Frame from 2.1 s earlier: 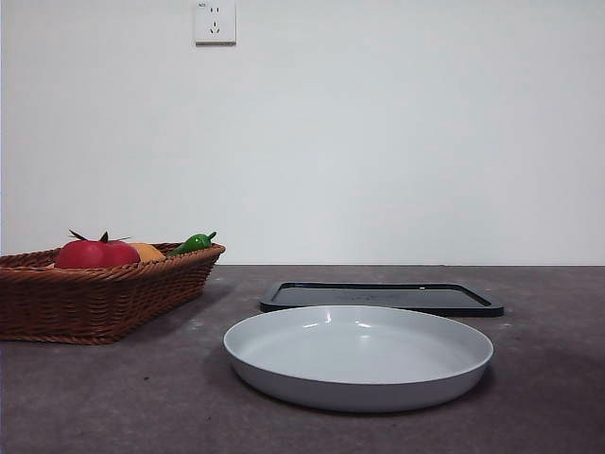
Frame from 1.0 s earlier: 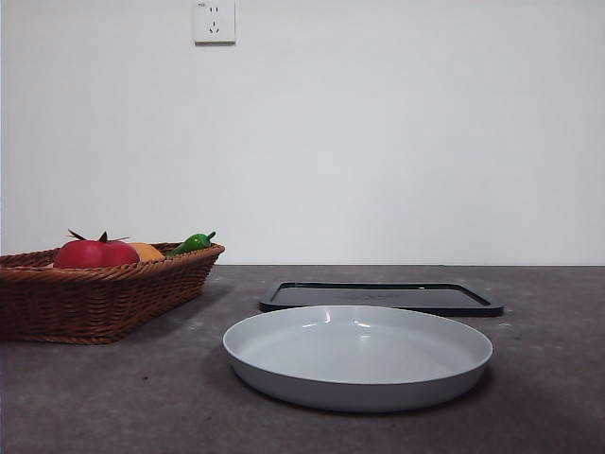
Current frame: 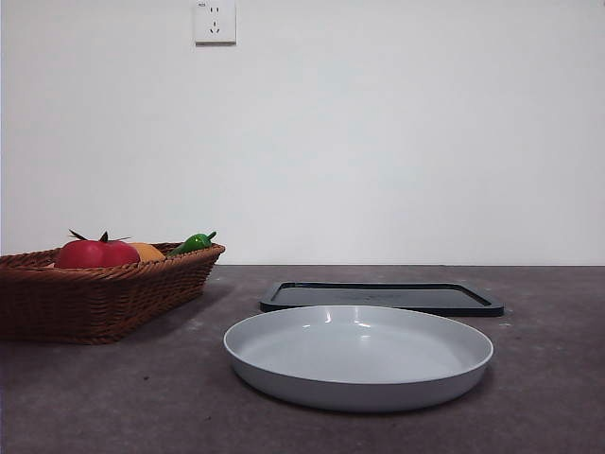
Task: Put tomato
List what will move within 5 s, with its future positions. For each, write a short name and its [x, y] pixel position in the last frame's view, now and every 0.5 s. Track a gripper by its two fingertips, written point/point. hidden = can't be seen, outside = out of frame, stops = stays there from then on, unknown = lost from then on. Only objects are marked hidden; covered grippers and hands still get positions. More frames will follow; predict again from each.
red tomato: [97, 274] [97, 274] [97, 274] [97, 274] [98, 268] [128, 210] [255, 167] [339, 282] [341, 306] [337, 314] [337, 312]
left gripper: outside outside [76, 90]/[0, 115] [123, 208]/[50, 224] [148, 266]/[81, 273] [168, 209]/[107, 216] [298, 159]/[236, 172] [386, 282]/[319, 282] [390, 308]/[320, 303] [389, 291]/[310, 292] [330, 163]/[253, 194]

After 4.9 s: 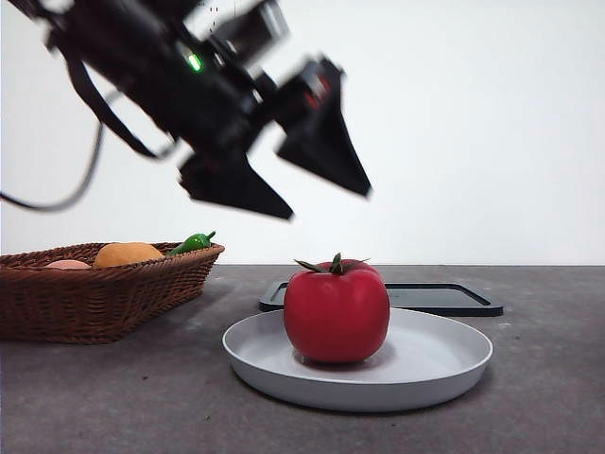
red tomato: [337, 312] [337, 312] [337, 312] [337, 312] [337, 312] [337, 312] [335, 294] [324, 246] [360, 195] [371, 217] [371, 255]
left gripper: [369, 195]/[291, 218] [181, 42]/[110, 103] outside outside outside outside outside [99, 0]/[33, 52] [111, 0]/[47, 42] [115, 0]/[51, 39] [115, 0]/[50, 39]
right gripper: outside [528, 0]/[575, 44] [455, 16]/[507, 92] [364, 88]/[422, 142] [294, 220]/[369, 237] [282, 291]/[360, 292] [281, 305]/[354, 298] [278, 255]/[343, 248] [322, 202]/[383, 196] [339, 223]/[393, 219] [339, 261]/[394, 255]

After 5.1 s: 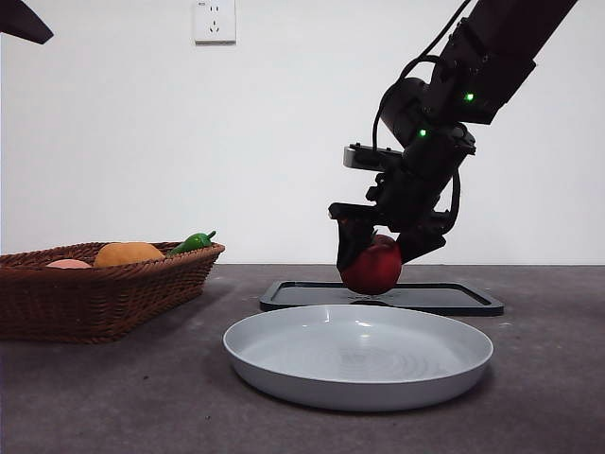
right gripper: [339, 270]/[394, 265] [340, 273]/[396, 268] [335, 272]/[401, 270] [349, 190]/[413, 195] [374, 90]/[444, 103] outside outside outside outside outside outside

